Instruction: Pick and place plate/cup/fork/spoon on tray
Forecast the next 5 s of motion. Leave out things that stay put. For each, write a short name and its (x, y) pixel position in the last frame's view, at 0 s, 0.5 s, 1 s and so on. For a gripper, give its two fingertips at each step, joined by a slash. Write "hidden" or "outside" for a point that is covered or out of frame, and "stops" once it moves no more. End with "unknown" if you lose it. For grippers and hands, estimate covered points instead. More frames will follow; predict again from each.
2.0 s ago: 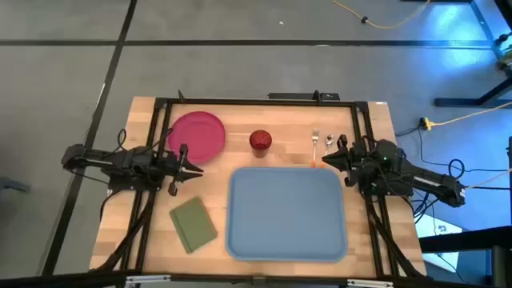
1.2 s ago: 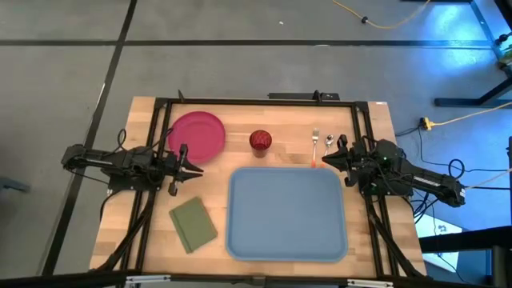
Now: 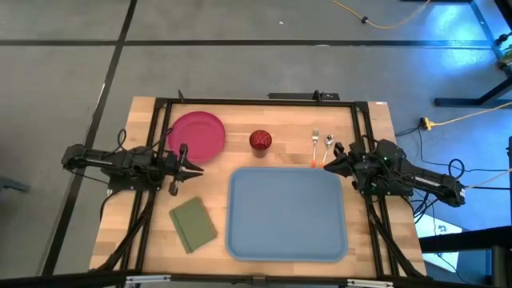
robot's left gripper: (204, 171)/(203, 174) (200, 151)/(200, 154) (199, 145)/(200, 148) stops
robot's right gripper: (325, 168)/(324, 167) (333, 157)/(332, 156) (334, 115)/(335, 114) (333, 130)/(334, 130) (332, 140)/(333, 140) (328, 147)/(330, 147) (327, 142)/(329, 142) (329, 140)/(330, 140) (329, 139)/(331, 138) (325, 139)/(326, 139) (325, 138)/(326, 138)

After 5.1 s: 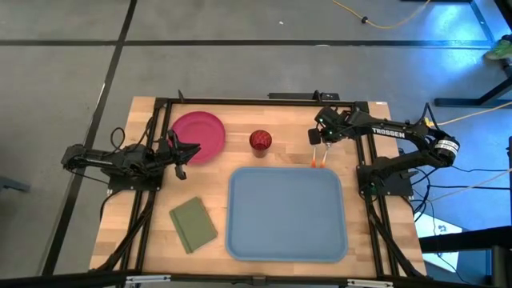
spoon with orange handle: (326, 150) (326, 150) (326, 150) (326, 150) (326, 150) (326, 150) (326, 150) (326, 150) (326, 149) (323, 152) (317, 165)
robot's right gripper: (323, 138)/(325, 138) (319, 141)/(327, 140) (320, 146)/(331, 146) (319, 151)/(330, 150) (321, 153)/(332, 153) (322, 154)/(333, 154) (323, 152)/(329, 152) (326, 151)/(328, 151) (327, 150)/(327, 150) (325, 140)/(325, 140) (317, 162)/(318, 162)

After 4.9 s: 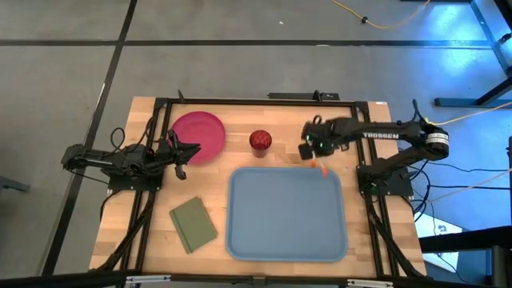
spoon with orange handle: (318, 158) (315, 193) (319, 213) stops
robot's right gripper: (318, 154)/(318, 154) (315, 190)/(315, 190) (319, 209)/(320, 209) (322, 212)/(324, 212) (324, 211)/(326, 211) (323, 211)/(325, 211) (324, 211)/(325, 211) (323, 211)/(326, 211) (324, 213)/(327, 213) (320, 213)/(324, 213) (312, 190)/(315, 190)

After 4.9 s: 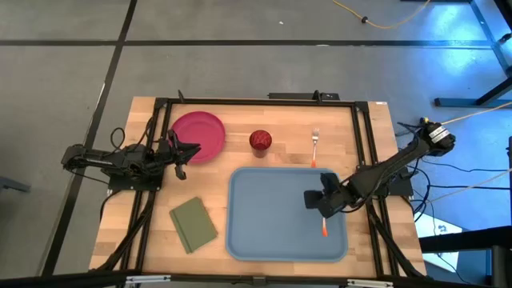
fork with orange handle: (314, 147) (314, 147) (314, 147) (314, 147) (314, 147) (315, 147) (316, 148) (315, 146) (307, 149) (299, 180) (298, 209)
robot's right gripper: (314, 201)/(317, 201) (312, 159)/(315, 158) (312, 140)/(314, 140) (310, 146)/(313, 145) (310, 148)/(313, 147) (314, 149)/(317, 149) (314, 149)/(317, 149) (316, 143)/(316, 143) (307, 141)/(308, 141) (298, 179)/(298, 179) (302, 207)/(302, 207)

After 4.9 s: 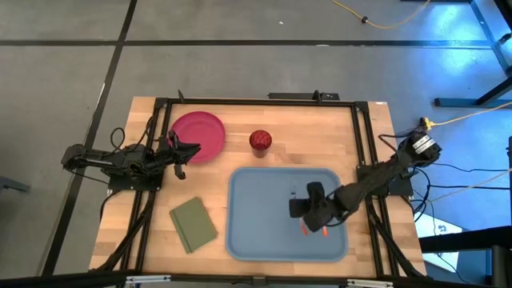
fork with orange handle: (298, 209) hidden hidden hidden hidden (314, 218) stops
robot's left gripper: (200, 145)/(201, 148) (200, 145)/(201, 148) (200, 145)/(201, 148) (200, 145)/(201, 148) (200, 145)/(201, 148) (200, 145)/(201, 148) (200, 145)/(201, 148) (200, 145)/(201, 147) (187, 124)/(188, 126) (195, 125)/(197, 127) (198, 129)/(200, 132)
robot's right gripper: (297, 207)/(297, 207) (310, 214)/(310, 214) (317, 215)/(318, 215) (316, 216)/(316, 216) (314, 216)/(317, 216) (309, 213)/(314, 213) (294, 161)/(299, 158) (328, 130)/(333, 129) (341, 142)/(346, 140) (324, 140)/(328, 139) (324, 140)/(328, 139)

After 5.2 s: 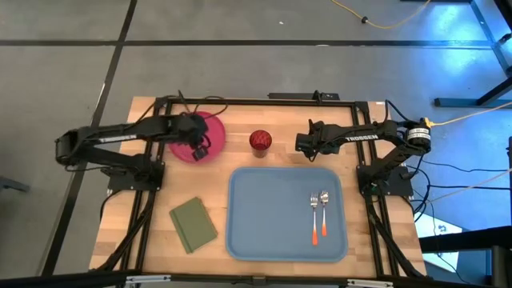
robot's left gripper: (202, 136)/(203, 138) (213, 147)/(214, 149) (215, 146)/(216, 148) (216, 146)/(217, 148) (213, 152)/(215, 156) (213, 158)/(215, 163) (219, 157)/(220, 162) (217, 162)/(218, 167) (215, 160)/(216, 165) (207, 164)/(208, 169) (204, 165)/(206, 170)

